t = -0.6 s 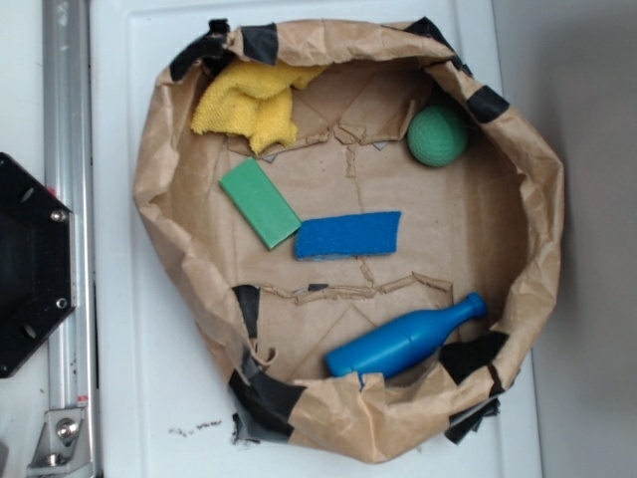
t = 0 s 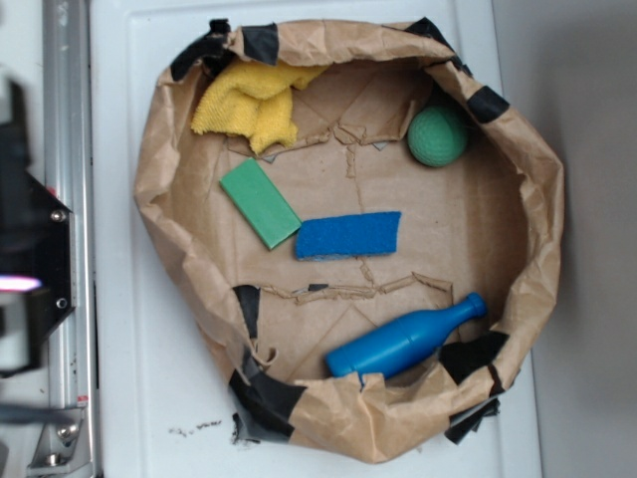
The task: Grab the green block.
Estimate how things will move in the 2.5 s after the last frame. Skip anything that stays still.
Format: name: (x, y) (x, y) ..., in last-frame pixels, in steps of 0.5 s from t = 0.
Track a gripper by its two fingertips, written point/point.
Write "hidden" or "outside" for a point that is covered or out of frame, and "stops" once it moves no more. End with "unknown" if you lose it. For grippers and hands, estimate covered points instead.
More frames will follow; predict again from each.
green block: (260, 203) (260, 203) (260, 203) (259, 203) (259, 204) (274, 207)
black robot gripper: outside (307, 189)/(376, 157) (287, 202)/(345, 172) (235, 209)/(288, 177) (230, 212)/(283, 181) (252, 217)/(298, 194)

